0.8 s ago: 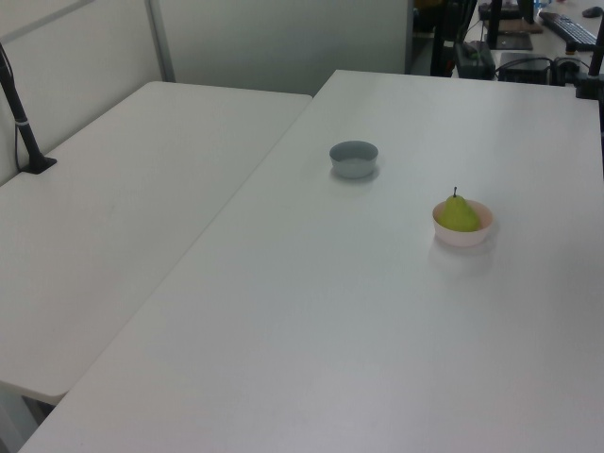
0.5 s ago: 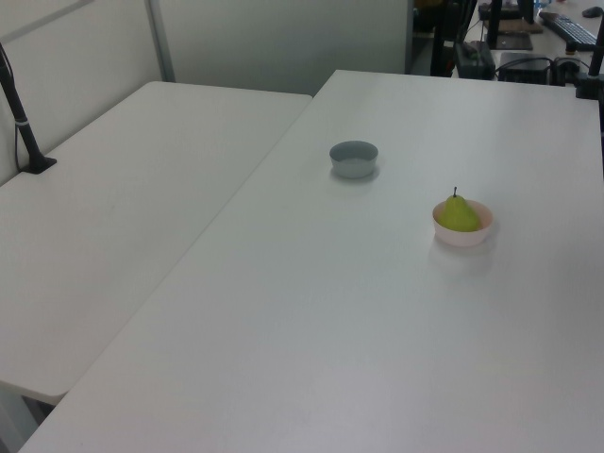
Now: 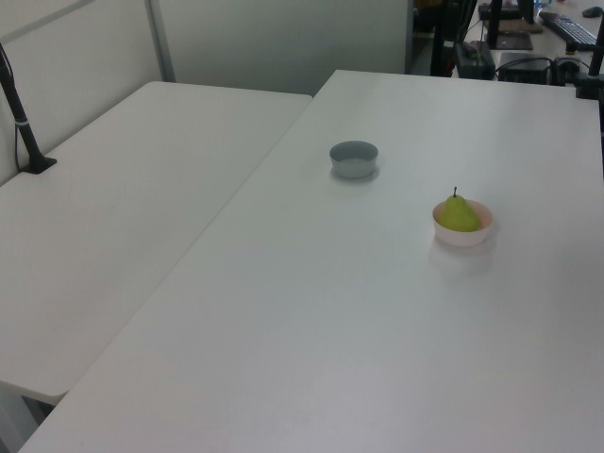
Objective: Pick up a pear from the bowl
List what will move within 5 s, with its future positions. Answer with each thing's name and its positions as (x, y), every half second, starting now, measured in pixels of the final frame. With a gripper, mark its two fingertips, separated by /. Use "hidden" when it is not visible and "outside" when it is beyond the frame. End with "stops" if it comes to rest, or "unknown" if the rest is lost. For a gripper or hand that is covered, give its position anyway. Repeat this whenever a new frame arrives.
green pear: (459, 216) (459, 216) (459, 216) (459, 216) (459, 216) (459, 216) (456, 216) (460, 210) (466, 150) (466, 78) (462, 56)
gripper: (455, 43)/(447, 59) (460, 46)/(459, 62) (466, 56)/(479, 70) (475, 98)/(492, 112) (464, 150)/(477, 169) (457, 191)/(469, 211) (458, 204)/(464, 215) (461, 199)/(467, 210) (469, 138)/(475, 148) (473, 65)/(477, 73) (472, 45)/(473, 53)

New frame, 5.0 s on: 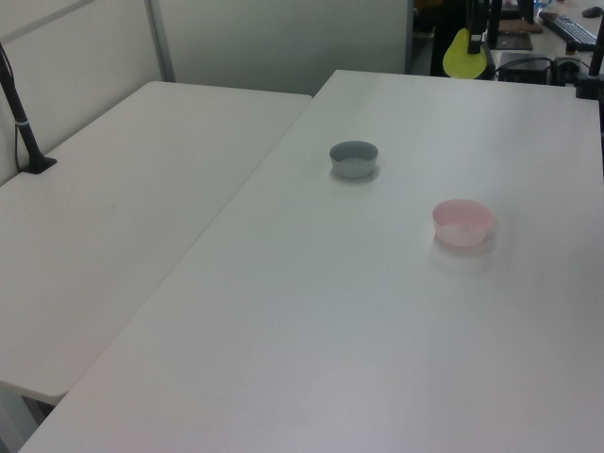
green pear: (464, 55) (441, 71) (434, 106) (444, 122) (440, 131) stops
gripper: (472, 45)/(473, 53) (448, 59)/(447, 68) (439, 98)/(437, 107) (453, 112)/(450, 120) (446, 123)/(443, 132) (446, 117)/(442, 130) (458, 74)/(451, 90) (478, 35)/(464, 50) (483, 29)/(464, 45) (466, 40)/(457, 55) (466, 41)/(455, 56)

